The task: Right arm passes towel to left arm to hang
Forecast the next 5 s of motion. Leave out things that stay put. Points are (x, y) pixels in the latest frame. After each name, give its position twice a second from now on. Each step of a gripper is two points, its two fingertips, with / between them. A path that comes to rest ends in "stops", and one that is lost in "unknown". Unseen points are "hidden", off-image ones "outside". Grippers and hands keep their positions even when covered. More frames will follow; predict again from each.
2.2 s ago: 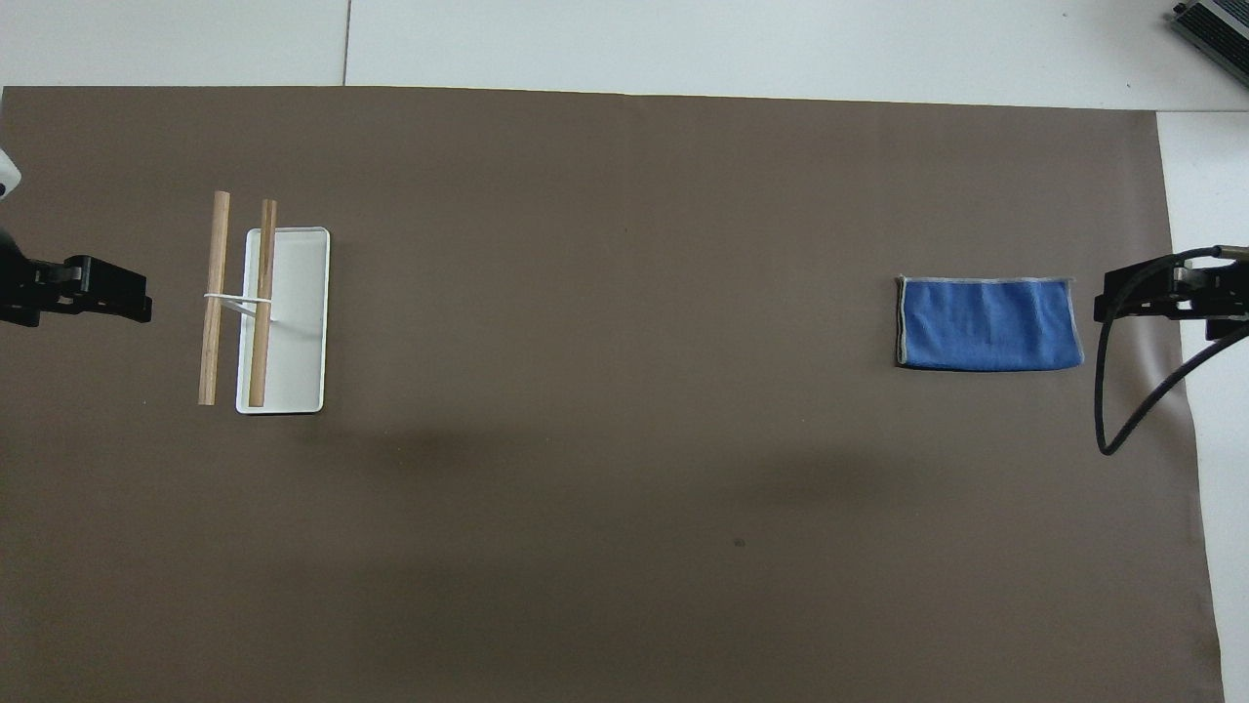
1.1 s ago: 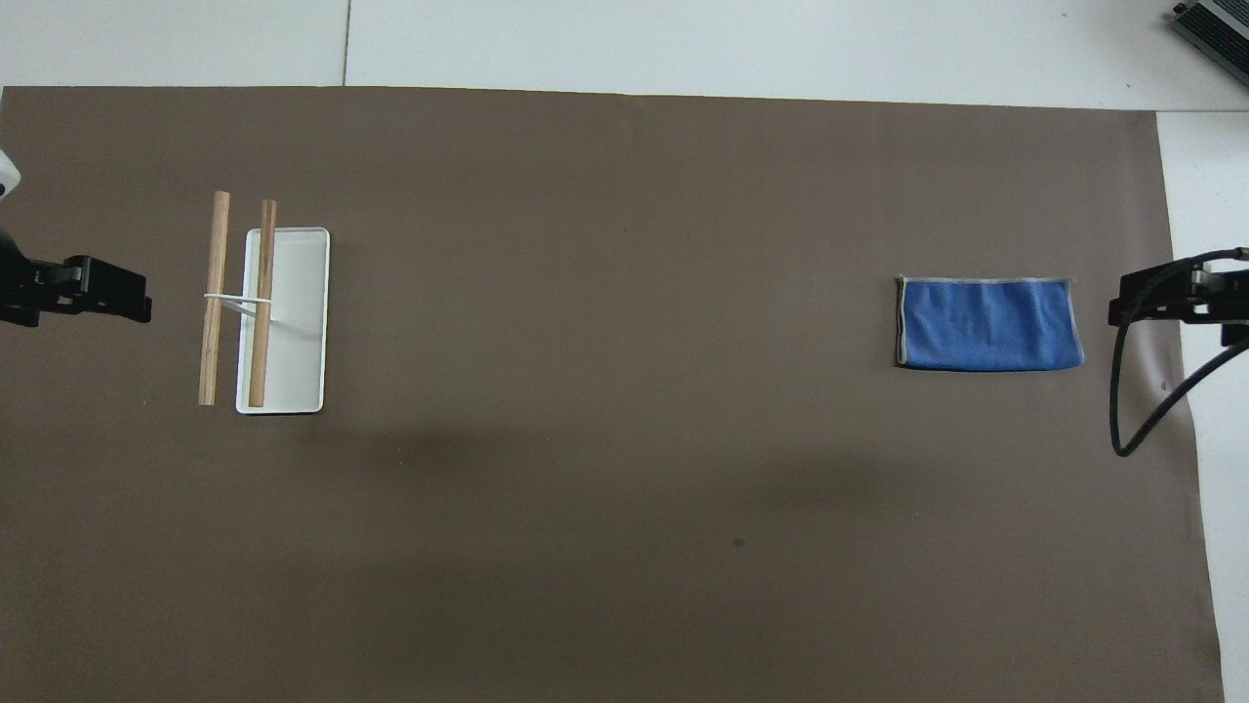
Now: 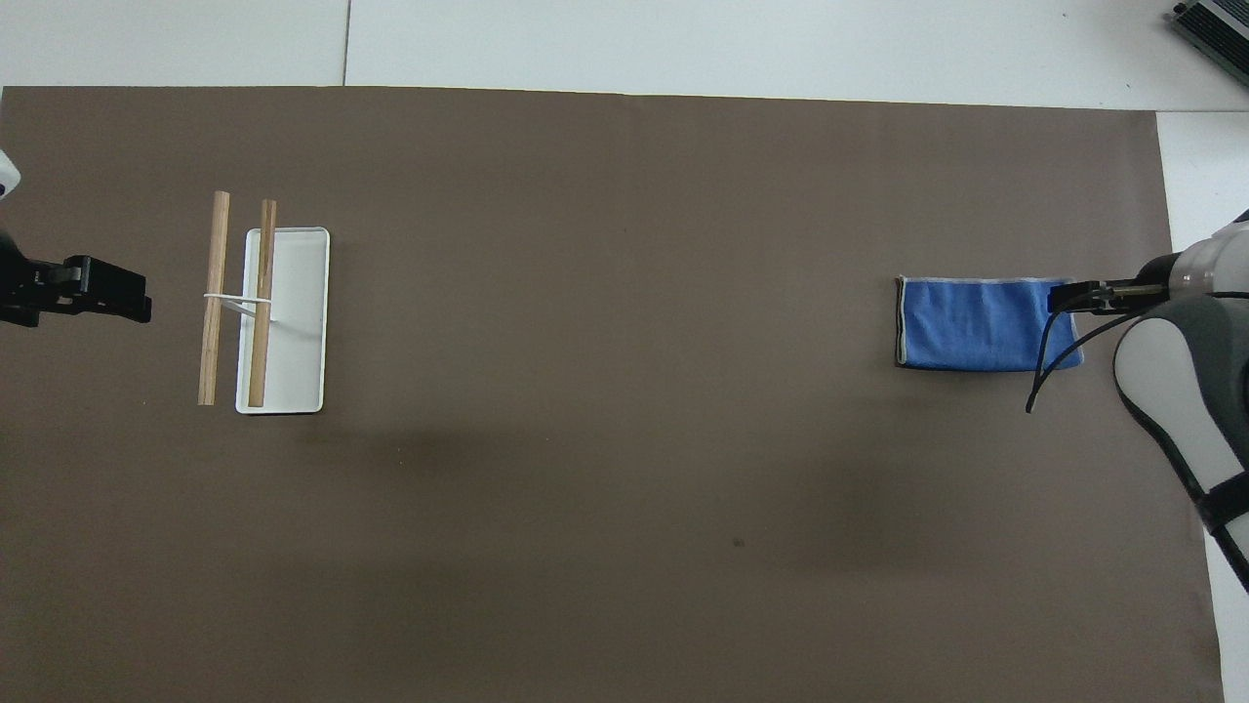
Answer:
blue towel: (987, 324) (987, 324) (988, 323) (983, 318) (965, 307) (877, 282) (771, 275) (678, 279) (623, 284) (568, 282) (509, 277)
robot's left gripper: (138, 307)/(34, 311) (138, 307)/(34, 311) (138, 307)/(34, 311) (138, 307)/(34, 311) (138, 307)/(34, 311) (138, 307)/(34, 311) (145, 303)/(44, 310) (182, 289)/(108, 324) (231, 252)/(184, 323) (343, 198)/(329, 293) (416, 209)/(421, 298)
robot's right gripper: (1130, 302)/(1053, 302) (1080, 305)/(1011, 306) (1054, 315)/(988, 318) (1035, 315)/(1000, 317) (1004, 295)/(1001, 295) (904, 273)/(901, 273) (784, 260)/(781, 259) (689, 257)/(686, 255) (622, 259)/(620, 256) (567, 231)/(566, 227) (534, 249)/(533, 245)

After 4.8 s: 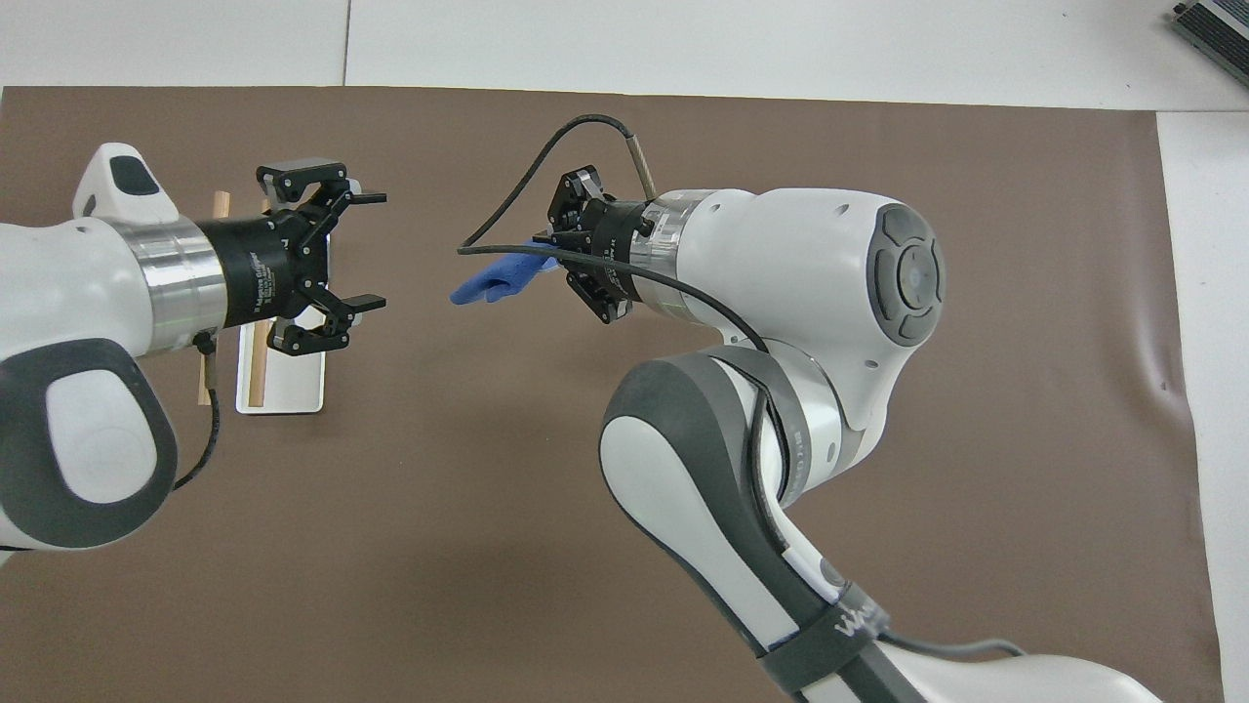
blue towel: (511, 275) (506, 279) (499, 287) (496, 292) (496, 293) (496, 293) (496, 293) (494, 288) (495, 285) (498, 287) (480, 291)
robot's left gripper: (373, 196)/(374, 290) (422, 201)/(432, 285) (443, 201)/(453, 280) (447, 214)/(455, 291) (425, 248)/(428, 329) (445, 267)/(449, 349) (434, 234)/(458, 316) (431, 225)/(449, 278) (455, 249)/(460, 268) (474, 266)/(474, 267) (465, 257)/(464, 259)
robot's right gripper: (542, 243)/(541, 239) (524, 258)/(523, 254) (524, 258)/(523, 254) (525, 258)/(524, 254) (525, 258)/(524, 254) (525, 258)/(524, 254) (525, 258)/(524, 254) (525, 258)/(524, 254) (525, 258)/(524, 254) (525, 258)/(524, 254) (533, 277)/(519, 234)

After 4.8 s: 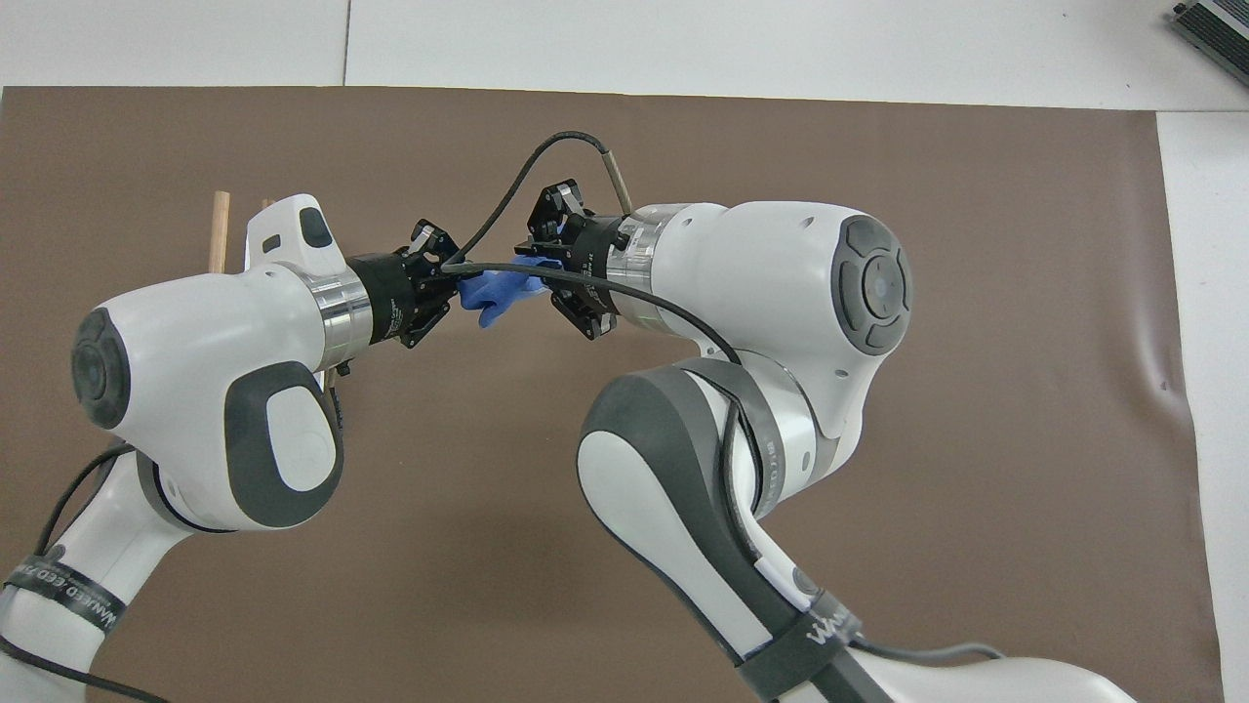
blue towel: (502, 289) (452, 295) (472, 297) (312, 258) (191, 234) (219, 241) (233, 246) (241, 250) (236, 251) (233, 258) (224, 260)
robot's left gripper: (470, 263)/(469, 265) (456, 253)/(456, 254) (318, 218)/(318, 220) (164, 195)/(164, 197) (70, 182)/(69, 184) (120, 197)/(119, 198) (144, 210)/(143, 211) (193, 229)/(192, 230) (150, 201)/(149, 203) (171, 238)/(170, 239) (148, 229)/(146, 230)
robot's right gripper: (527, 262)/(523, 250) (546, 296)/(520, 216) (614, 311)/(574, 230) (736, 299)/(679, 232) (913, 285)/(840, 234) (1014, 296)/(937, 257) (1090, 281)/(999, 258) (1127, 292)/(1027, 266) (1141, 303)/(1038, 275) (1133, 306)/(1031, 280) (1127, 308)/(1026, 282)

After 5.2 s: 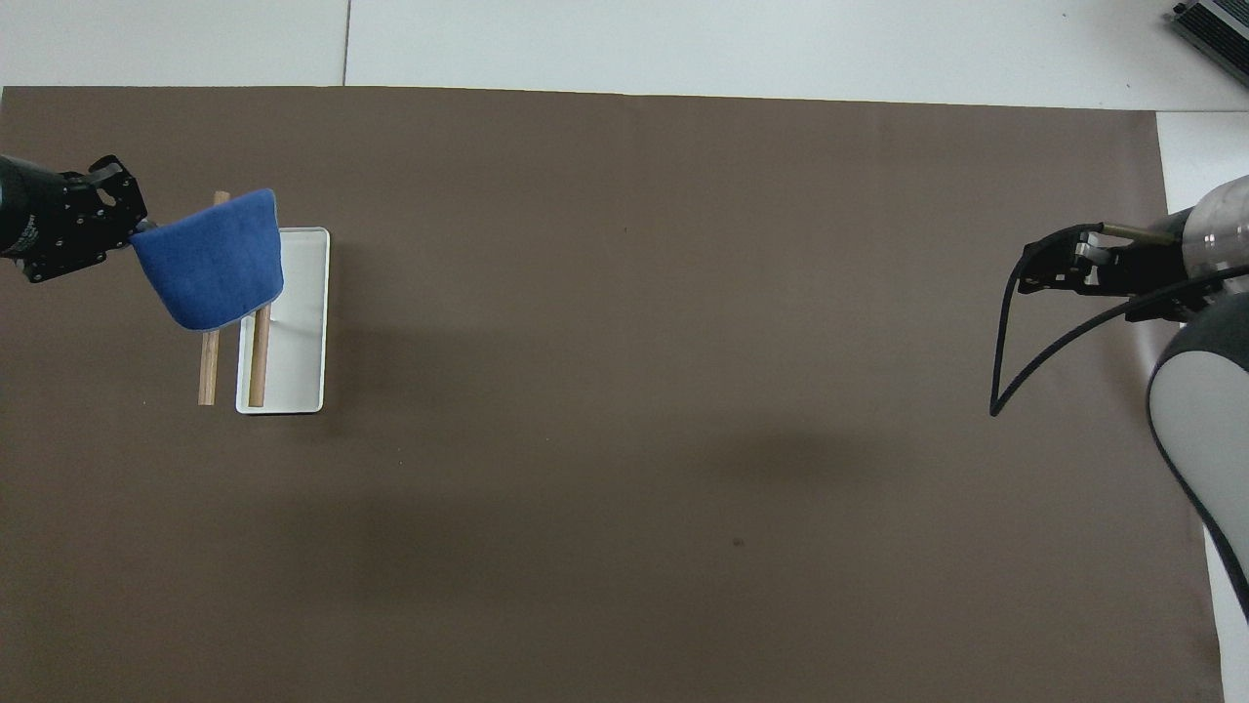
blue towel: (217, 260) (221, 285) (222, 300) (224, 297) (228, 295) (234, 297) (233, 297) (252, 299) stops
robot's left gripper: (150, 235)/(149, 236) (166, 271)/(164, 272) (144, 248)/(142, 249) (130, 240)/(128, 241) (148, 237)/(147, 238) (139, 241)/(137, 242) (155, 222)/(110, 253) (118, 202)/(67, 238) (112, 208)/(52, 240) (107, 296)/(27, 310) (109, 340)/(24, 342)

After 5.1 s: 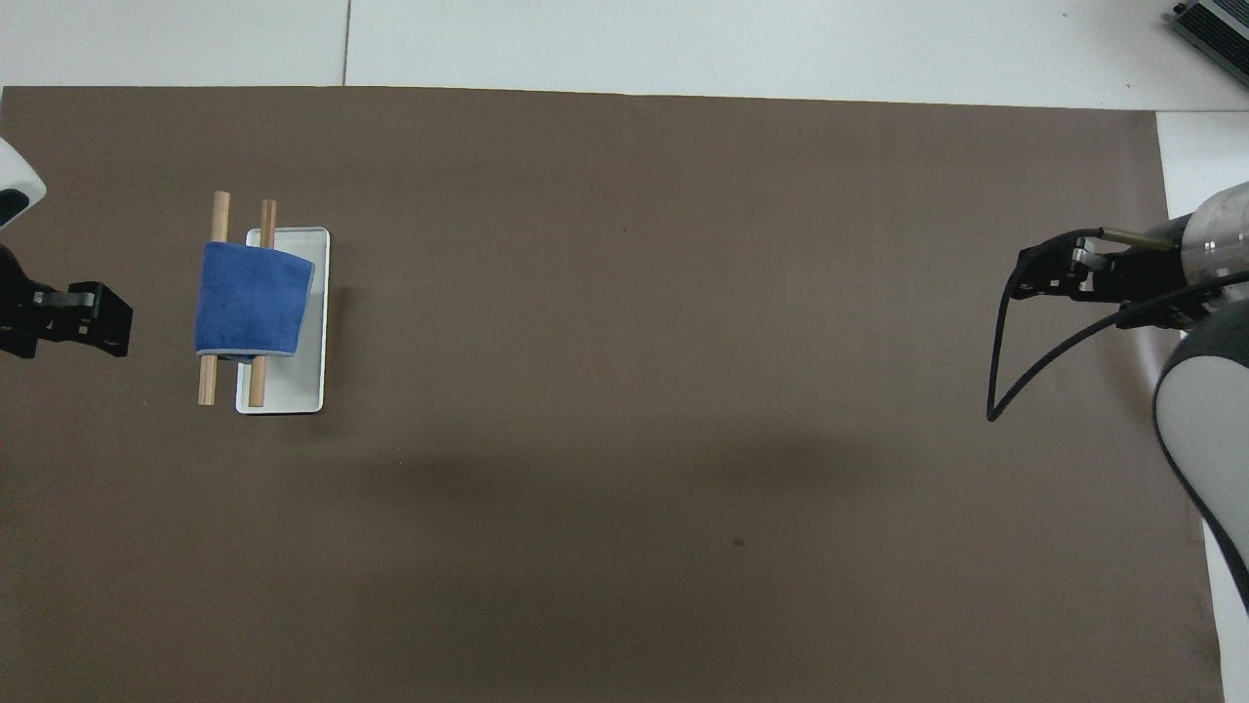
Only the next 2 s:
robot's left gripper: (116, 341)/(29, 343) (153, 340)/(72, 345) (162, 314)/(58, 321) (155, 313)/(48, 320) (147, 307)/(38, 312)

